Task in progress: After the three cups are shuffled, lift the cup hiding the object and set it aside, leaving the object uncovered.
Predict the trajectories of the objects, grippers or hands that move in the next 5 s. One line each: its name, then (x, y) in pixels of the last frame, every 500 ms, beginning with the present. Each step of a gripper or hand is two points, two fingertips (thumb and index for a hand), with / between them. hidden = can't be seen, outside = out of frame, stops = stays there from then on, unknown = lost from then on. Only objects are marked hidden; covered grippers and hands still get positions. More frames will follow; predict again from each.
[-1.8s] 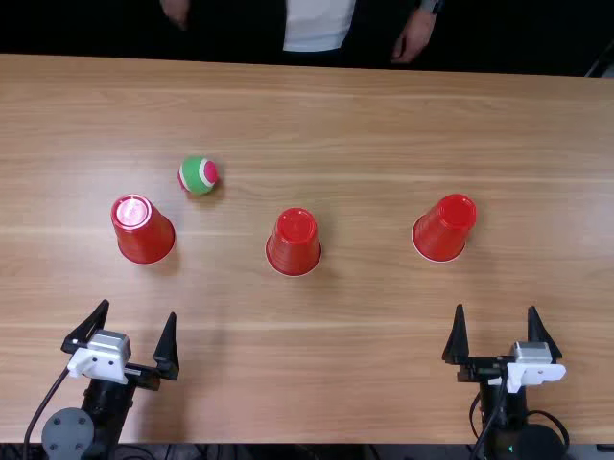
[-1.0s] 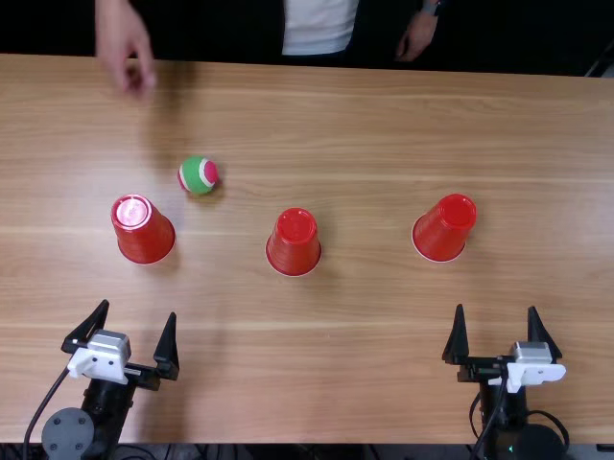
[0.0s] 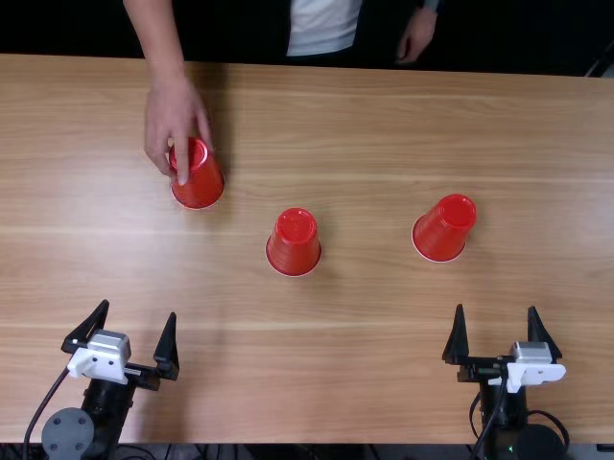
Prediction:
red plastic cup: (196, 174) (146, 222) (178, 257) (216, 290) (254, 324) (337, 284) (419, 245) (452, 229) (452, 229) (450, 232) (410, 244)
red plastic cup: (294, 242) (294, 242) (294, 242) (294, 242) (294, 242) (293, 243) (293, 244) (293, 244) (293, 244) (295, 234) (331, 203)
red plastic cup: (444, 228) (444, 228) (410, 216) (373, 202) (336, 189) (257, 204) (178, 219) (147, 225) stops
hand on the left: (210, 150)/(182, 184) (160, 199)/(123, 234) (187, 225)/(162, 258) (219, 249)/(209, 281) (251, 273)/(255, 303) (333, 237)/(342, 265) (414, 201)/(429, 228) (388, 163)/(402, 189) (291, 124)/(298, 149) (284, 148)/(292, 173) (330, 154)/(341, 175)
hand on the right: (399, 57)/(397, 64) (406, 56)/(404, 63) (386, 80)/(384, 97) (364, 105)/(361, 132) (342, 131)/(339, 168) (274, 161)/(250, 178) (206, 190)/(162, 189) (256, 163)/(222, 170) (384, 99)/(380, 129) (428, 123)/(440, 167) (403, 167)/(415, 217)

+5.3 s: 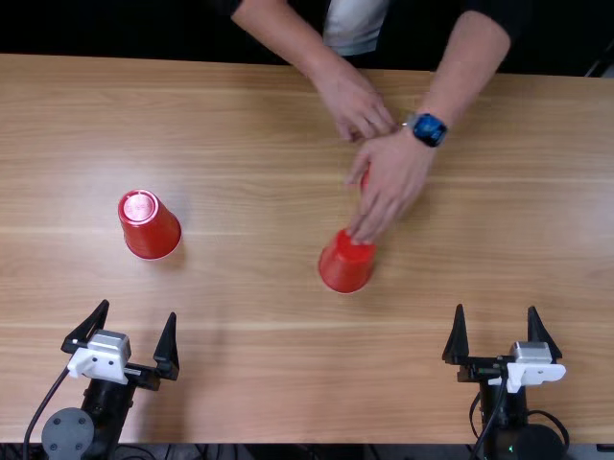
red plastic cup: (347, 261) (288, 235) (293, 231) stops
red plastic cup: (388, 167) (455, 208) (466, 224) stops
hand on the left: (380, 115)/(395, 131) (455, 166)/(474, 187) (442, 153)/(458, 174) (332, 70)/(332, 85) (181, 13)/(179, 21) (184, 17)/(181, 27) (192, 19)/(190, 28) (196, 25)/(194, 35) (193, 27)/(192, 38) (191, 28)/(189, 39) (195, 34)/(192, 44)
hand on the right: (347, 182)/(349, 233) (283, 152)/(286, 207) (294, 124)/(305, 170) (356, 51)/(354, 66) (407, 28)/(404, 35) (398, 50)/(396, 58) (402, 49)/(401, 55) (404, 48)/(402, 55) (401, 49)/(399, 57) (398, 54)/(395, 61) (403, 55)/(400, 62)
robot's left gripper: (111, 301)/(174, 314) (111, 301)/(174, 314) (111, 301)/(174, 314) (111, 301)/(174, 314) (111, 301)/(174, 314) (111, 301)/(174, 314) (69, 290)/(141, 291) (21, 275)/(105, 266) (22, 288)/(106, 283) (27, 297)/(110, 294) (33, 297)/(116, 296)
robot's right gripper: (461, 304)/(530, 305) (461, 304)/(530, 305) (461, 304)/(530, 305) (461, 304)/(530, 305) (461, 304)/(530, 305) (461, 304)/(531, 305) (485, 290)/(562, 292) (493, 262)/(572, 261) (484, 262)/(559, 260) (472, 288)/(544, 284) (446, 275)/(515, 265)

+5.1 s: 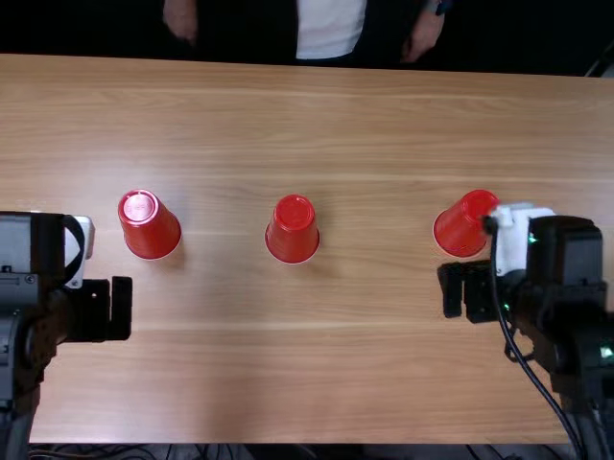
red plastic cup: (292, 230) (292, 230) (292, 230) (292, 230) (292, 230) (292, 230) (293, 230) (299, 229) (306, 228) (321, 238) (343, 257)
robot's left gripper: (39, 296)/(120, 297) (50, 291)/(130, 295) (50, 290)/(130, 293) (53, 294)/(132, 298) (53, 294)/(132, 298) (52, 294)/(132, 298) (52, 294)/(132, 298) (52, 294)/(132, 298) (53, 295)/(132, 299) (50, 300)/(130, 303) (51, 301)/(130, 304)
robot's right gripper: (436, 268)/(505, 255) (348, 230)/(409, 201) (294, 223)/(348, 189) (268, 220)/(319, 187) (264, 224)/(313, 193) (261, 227)/(309, 197) (268, 229)/(302, 208) (272, 228)/(300, 211) (280, 219)/(311, 200) (348, 242)/(382, 226) (363, 278)/(396, 264)

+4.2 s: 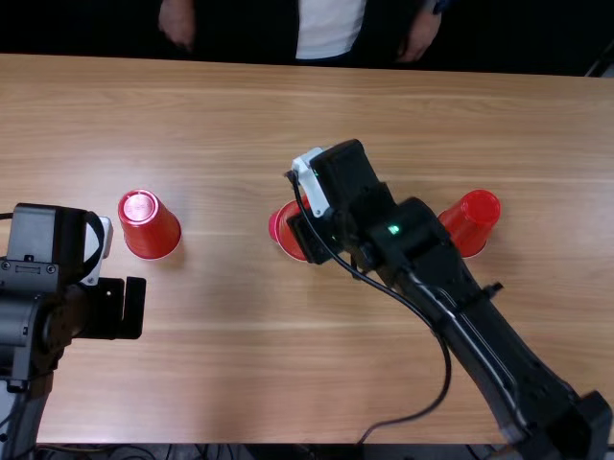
red plastic cup: (308, 227) (330, 246) (351, 264) (367, 281) (363, 285) stops
robot's left gripper: (53, 295)/(132, 299) (50, 301)/(130, 304) (50, 301)/(130, 304) (51, 301)/(130, 304) (48, 303)/(128, 306) (47, 298)/(128, 300) (53, 323)/(131, 324) (61, 346)/(135, 345) (66, 343)/(138, 341) (75, 307)/(144, 305) (80, 307)/(148, 306)
robot's right gripper: (294, 228)/(326, 207) (362, 265)/(396, 250) (356, 274)/(388, 260) (350, 277)/(389, 260) (354, 265)/(406, 241) (436, 268)/(507, 254) (471, 320)/(546, 316) (460, 355)/(531, 352) (468, 352)/(538, 354) (487, 309)/(563, 315) (465, 304)/(533, 307)

